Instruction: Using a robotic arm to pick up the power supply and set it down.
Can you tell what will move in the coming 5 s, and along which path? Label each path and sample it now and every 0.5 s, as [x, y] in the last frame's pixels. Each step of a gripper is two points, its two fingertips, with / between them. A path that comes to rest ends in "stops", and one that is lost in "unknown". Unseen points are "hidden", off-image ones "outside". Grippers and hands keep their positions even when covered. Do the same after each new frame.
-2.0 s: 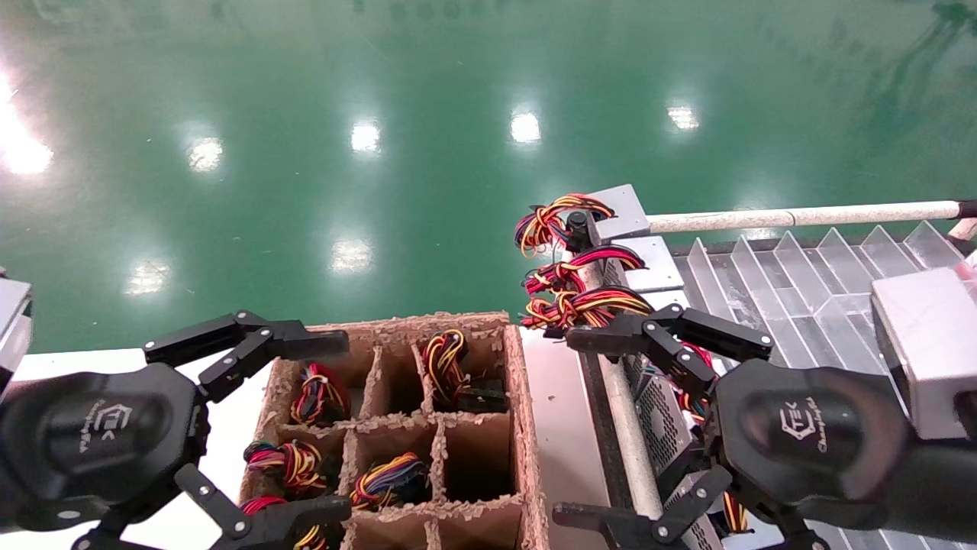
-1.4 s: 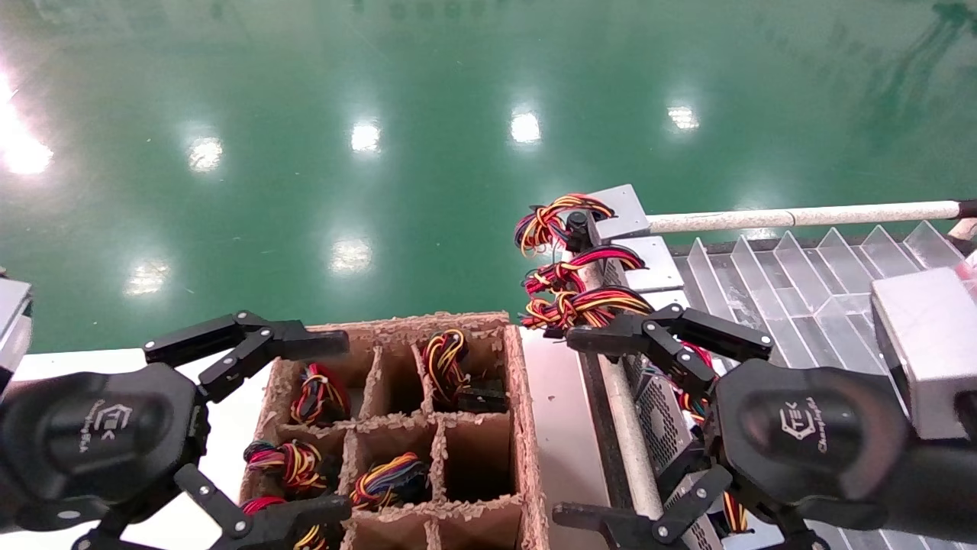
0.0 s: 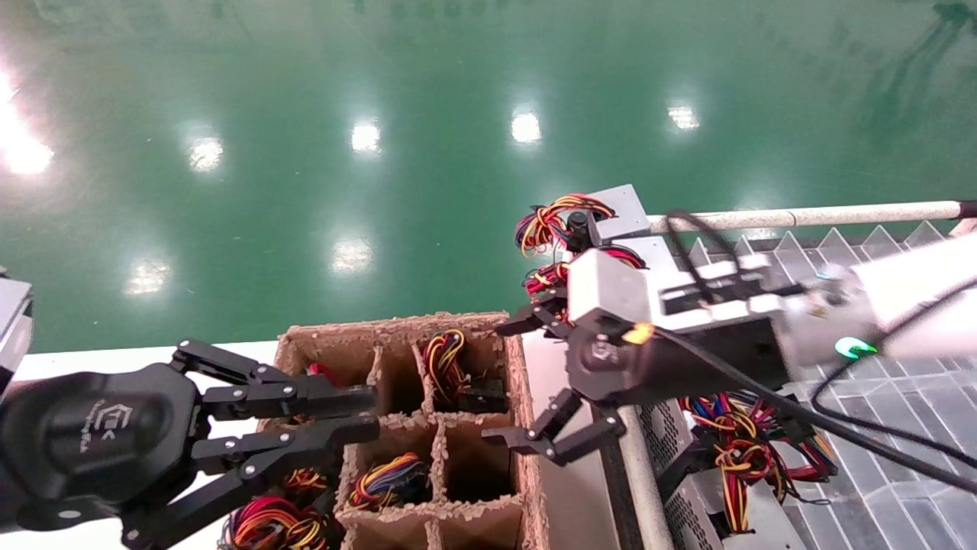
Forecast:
grey power supply with coloured cables: [467, 391] [467, 391] [467, 391] [467, 391] [468, 390] [466, 390] [466, 390] [467, 391] [474, 378] [488, 297] [551, 126]
robot's right gripper: [495, 452]/[500, 365] [479, 446]/[481, 373] [475, 432]/[476, 377] [478, 430]/[477, 403] [480, 423]/[479, 414] [468, 408]/[466, 400] [482, 375]/[479, 367] [492, 308]/[487, 300] [473, 182]/[468, 173] outside outside

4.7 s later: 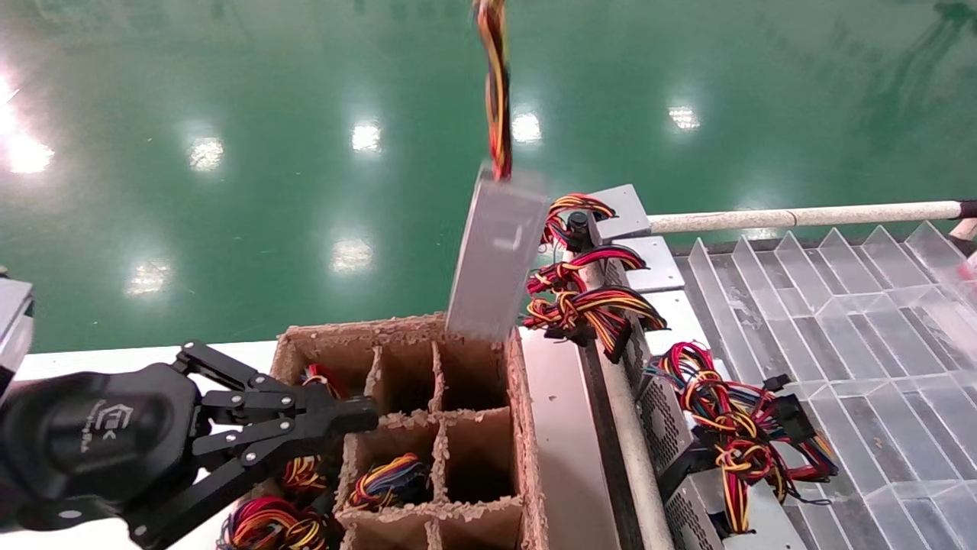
grey power supply with coloured cables: [496, 249] [619, 95] [820, 153] [812, 218] [720, 191] [695, 209] [691, 225] [696, 233] [698, 237] [699, 241] [699, 246]
robot's right gripper: outside outside outside outside outside outside outside [834, 28]/[838, 18] [741, 137]/[744, 129] [645, 219]/[646, 212] [607, 222]/[608, 214]

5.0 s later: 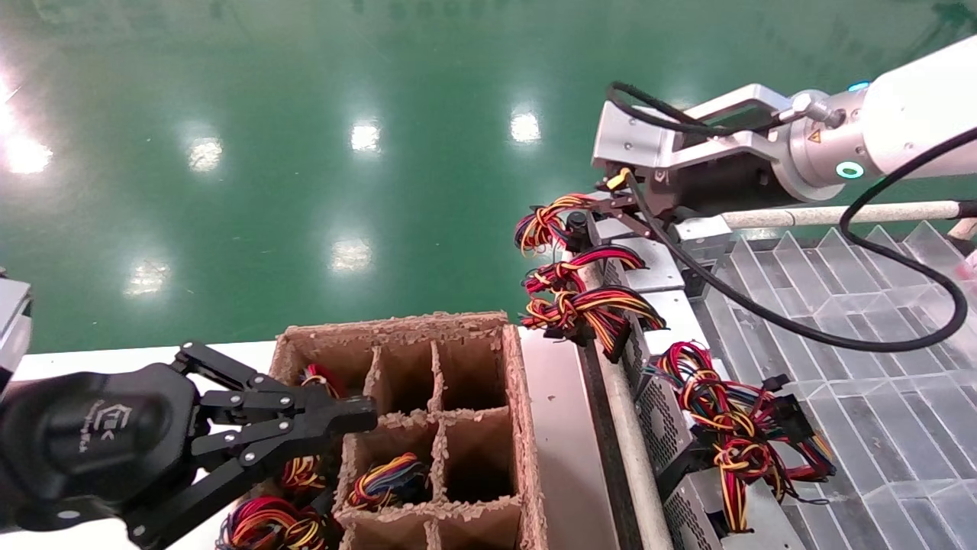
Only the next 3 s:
robot's left gripper: [377, 421]/[377, 414] [377, 421]/[377, 414] [377, 421]/[377, 414] [377, 421]/[377, 414] [376, 430]/[376, 406] [370, 460]/[370, 381] [352, 496]/[354, 355]
robot's right gripper: [607, 222]/[608, 214] [574, 208]/[578, 183] [552, 226]/[561, 172] [527, 327]/[541, 253] [515, 407]/[530, 319] [529, 481]/[540, 367] [571, 543]/[572, 395]

